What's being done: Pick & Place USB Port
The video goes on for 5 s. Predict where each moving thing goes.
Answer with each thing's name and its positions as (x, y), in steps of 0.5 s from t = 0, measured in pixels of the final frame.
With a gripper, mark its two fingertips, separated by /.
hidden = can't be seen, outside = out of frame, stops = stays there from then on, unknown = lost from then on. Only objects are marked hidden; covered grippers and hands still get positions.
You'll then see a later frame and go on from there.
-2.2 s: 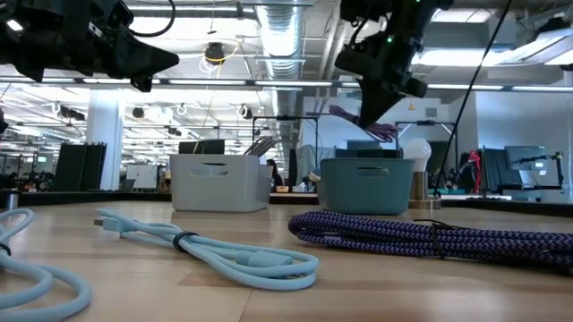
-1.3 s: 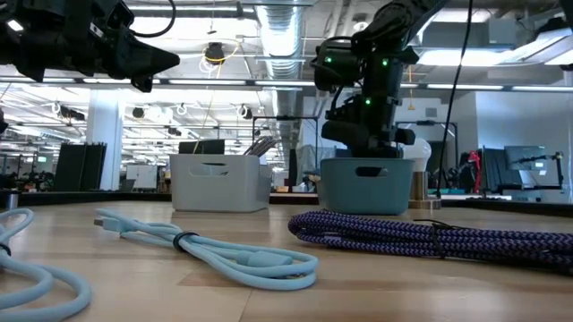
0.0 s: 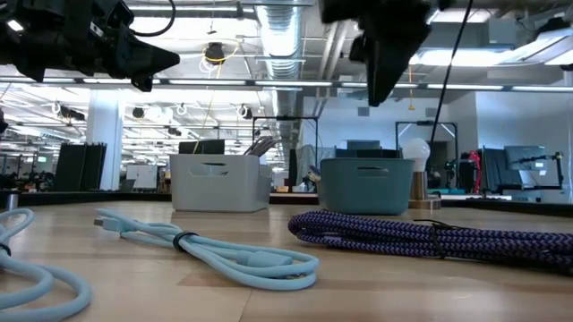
robot's left gripper: (179, 60)/(178, 59) (179, 60)/(179, 59) (180, 61)/(180, 60) (181, 60)/(180, 60) (181, 58)/(180, 58) (182, 63)/(182, 62) (186, 69)/(186, 68) (186, 68)/(186, 68) (186, 68)/(186, 68) (186, 70)/(186, 69) (187, 73)/(187, 72)
robot's right gripper: (377, 103)/(372, 107) (404, 63)/(404, 60) (438, 80)/(434, 86) (445, 55)/(436, 65) (412, 88)/(407, 94) (393, 61)/(389, 71) (416, 51)/(410, 67) (455, 9)/(447, 35) (450, 100)/(450, 120) (493, 206)/(493, 217) (520, 185)/(510, 211)

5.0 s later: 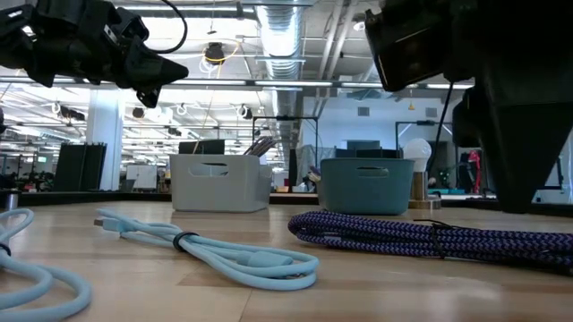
dark purple braided cable: (437, 241) (442, 241) (448, 234) (417, 175) (358, 127) (297, 106) (246, 96) (217, 92) (207, 84) (202, 72) (203, 71)
robot's left gripper: (187, 73)/(187, 72) (187, 73)/(187, 72) (188, 71)/(187, 70) (188, 71)/(187, 70) (188, 71)/(187, 70) (189, 71)/(187, 68) (197, 78)/(190, 67) (200, 68)/(191, 55) (200, 66)/(192, 54) (200, 63)/(192, 51) (199, 61)/(194, 53)
robot's right gripper: (520, 185)/(510, 211) outside (571, 274)/(571, 275) (431, 177)/(431, 177) (384, 126)/(384, 126) (305, 122)/(305, 122) (252, 112)/(252, 112) (219, 115)/(219, 115) (211, 93)/(211, 93) (207, 86)/(207, 86) (203, 78)/(203, 78)

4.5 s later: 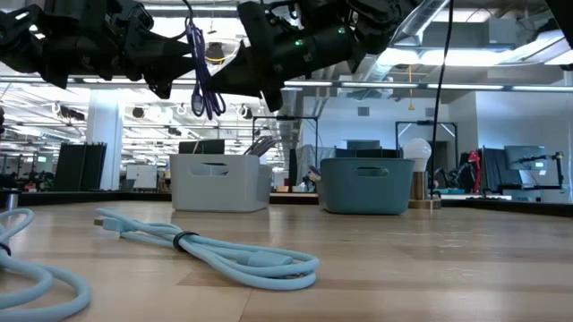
dark purple braided cable: (202, 72) (203, 71) (204, 69) (206, 76) (217, 121) (228, 165) hidden hidden hidden hidden hidden
robot's left gripper: (200, 63)/(192, 51) (199, 61)/(194, 53) (200, 59)/(200, 58) (201, 58)/(201, 57) (213, 118)/(213, 117) (231, 158)/(232, 158) (234, 142)/(238, 135) (225, 60)/(218, 48) (168, 7)/outside (153, 31)/(144, 23) (154, 30)/(144, 22)
robot's right gripper: (207, 86)/(207, 86) (203, 78)/(203, 78) (204, 81)/(205, 82) (223, 62)/(227, 73) (273, 14)/(271, 31) (321, 16)/(319, 27) (330, 17)/(327, 26) (348, 50)/(347, 56) (385, 78)/(385, 80) (378, 71)/(379, 77) (352, 76)/(353, 82)

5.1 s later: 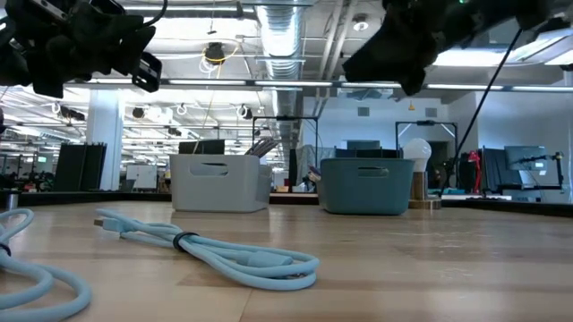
light blue USB cable: (215, 252) (215, 252) (215, 252) (215, 252) (215, 252) (215, 252) (216, 253) (218, 255) (218, 254) (214, 252) (203, 249)
robot's left gripper: (154, 29)/(144, 22) (153, 26)/(143, 19) (153, 26)/(143, 18) (153, 26)/(143, 18) (153, 26)/(144, 18) (158, 38)/(148, 30) (162, 35)/(153, 28) (164, 36)/(155, 27) (165, 38)/(156, 30) (165, 39)/(157, 30) (169, 42)/(162, 33)
robot's right gripper: (344, 70)/(346, 78) (320, 118)/(323, 130) (295, 133)/(304, 142) (280, 90)/(288, 107) (254, 70)/(265, 97) (223, 174)/(239, 196) (214, 190)/(230, 215) (194, 196)/(212, 227) (202, 198)/(221, 229) (126, 14)/(155, 59) (168, 115)/(191, 131)

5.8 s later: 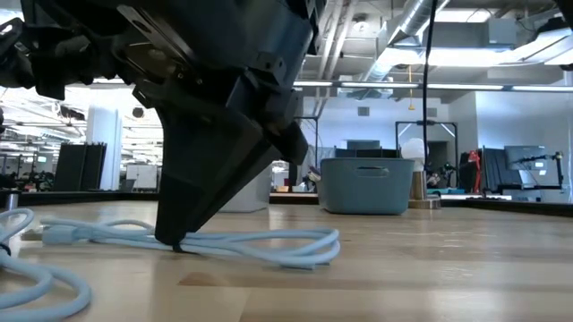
light blue USB cable: (186, 242) (207, 204) (275, 99) (315, 45) (336, 61) (346, 75) (351, 82) (360, 147) (365, 174) hidden hidden
robot's left gripper: (169, 42)/(162, 33) (169, 42)/(162, 33) (171, 50)/(164, 41) (171, 50)/(164, 40) (171, 50)/(164, 40) (171, 49)/(164, 40) (170, 50)/(163, 40) (170, 50)/(163, 40) (171, 53)/(164, 43) (173, 59)/(166, 49) (173, 62)/(167, 52)
robot's right gripper: (170, 242)/(173, 242) (198, 195)/(198, 195) (267, 92)/(267, 92) (307, 45)/(307, 45) (323, 62)/(323, 62) (335, 71)/(335, 71) (343, 71)/(343, 71) (349, 136)/(349, 136) (351, 172)/(351, 172) (342, 140)/(347, 142) (331, 117)/(334, 121)

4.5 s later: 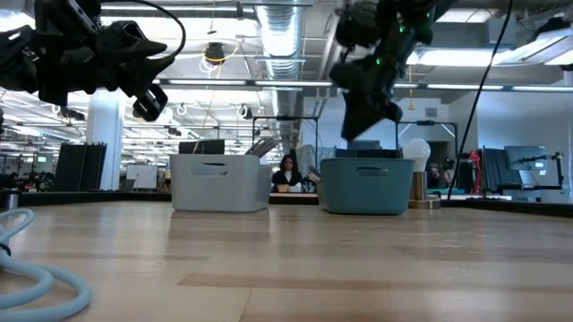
light blue USB cable: (29, 273) (29, 273) (29, 273) (29, 273) (29, 273) (29, 273) (29, 273) (29, 273) (35, 272) (51, 271) (67, 269)
robot's left gripper: (173, 59)/(166, 49) (173, 62)/(167, 52) (174, 62)/(167, 53) (159, 53)/(151, 43) (160, 54)/(150, 43) (161, 59)/(148, 51) (116, 69)/(94, 61) (71, 122)/(42, 116) (58, 182)/(5, 179) (40, 231)/outside (19, 228)/(10, 228)
robot's right gripper: (342, 140)/(347, 142) (331, 117)/(334, 121) (329, 115)/(331, 118) (317, 106)/(319, 108) (321, 107)/(324, 110) (325, 111)/(328, 114) (340, 125)/(343, 127) stops

